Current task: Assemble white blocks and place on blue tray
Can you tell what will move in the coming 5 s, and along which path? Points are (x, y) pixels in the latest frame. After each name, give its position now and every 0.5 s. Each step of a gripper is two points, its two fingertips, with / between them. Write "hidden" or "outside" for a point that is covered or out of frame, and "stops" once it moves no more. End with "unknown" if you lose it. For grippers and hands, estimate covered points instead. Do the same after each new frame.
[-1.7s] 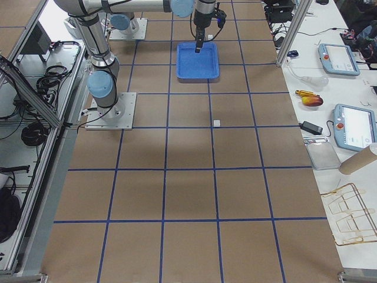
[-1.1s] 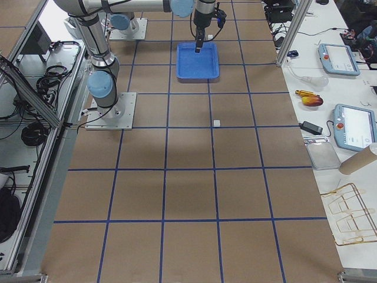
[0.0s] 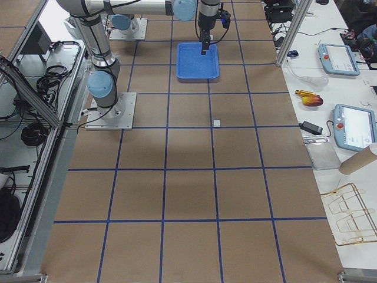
white block: hidden hidden hidden hidden hidden (210, 37) (213, 34) (213, 37) (208, 45) (203, 51) (198, 57)
robot's left gripper: (212, 4)/(212, 11) (212, 18)/(212, 26) (210, 27)/(209, 34) (211, 31)/(210, 38) (211, 34)/(210, 39) (211, 35)/(211, 38) (213, 31)/(213, 34) (213, 36)/(213, 39) (208, 46)/(209, 49) (200, 53)/(201, 56) (197, 56)/(197, 59)
robot's right gripper: (201, 43)/(203, 54) (204, 56)/(212, 69) (207, 76)/(221, 87) (211, 96)/(227, 104) (213, 112)/(230, 114) (213, 116)/(229, 117) (211, 120)/(227, 120) (209, 123)/(225, 124) stops

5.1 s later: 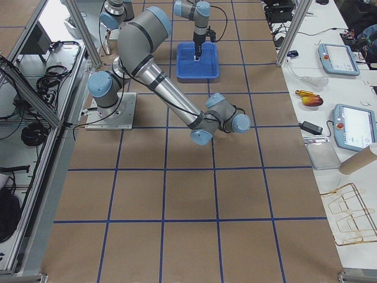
robot's left gripper: (197, 56)/(197, 60) (195, 56)/(196, 61) (199, 49)/(201, 56) (203, 38)/(207, 45) (203, 36)/(206, 42) (199, 41)/(202, 46) (199, 47)/(200, 48) (198, 50)/(198, 50) (196, 52)/(196, 53) stops
robot's right gripper: (210, 123)/(221, 125) (212, 124)/(218, 124) (211, 123)/(216, 124) (212, 97)/(218, 98) (211, 73)/(216, 74) (206, 63)/(212, 64) (197, 62)/(203, 62) (194, 65)/(199, 65) stops

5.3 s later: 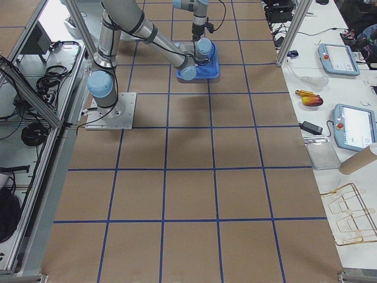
robot's left gripper: (195, 53)/(195, 54) (195, 53)/(195, 54) (195, 53)/(195, 54) (195, 54)/(195, 54) (196, 56)/(196, 56) (196, 57)/(196, 57) (195, 57)/(196, 58) (195, 58)/(196, 58) (196, 58)/(196, 58) (198, 56)/(199, 56) (207, 38)/(208, 39)
robot's right gripper: (193, 64)/(198, 64) (192, 64)/(198, 64) (191, 63)/(200, 64) (190, 59)/(203, 62) (191, 53)/(203, 60) (192, 48)/(204, 59) (195, 47)/(205, 59) (198, 48)/(206, 61) (204, 52)/(208, 65) (207, 52)/(205, 64) (201, 48)/(198, 60)

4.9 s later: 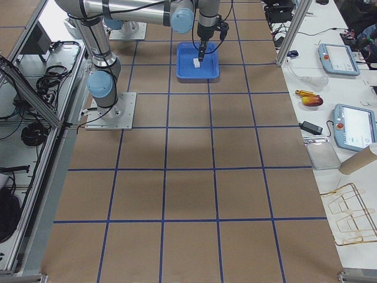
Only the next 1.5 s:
robot's left gripper: (205, 46)/(205, 47) (208, 13)/(208, 14) outside outside
robot's right gripper: (203, 49)/(200, 61) (198, 46)/(195, 57) (196, 44)/(192, 56) (195, 43)/(192, 55)

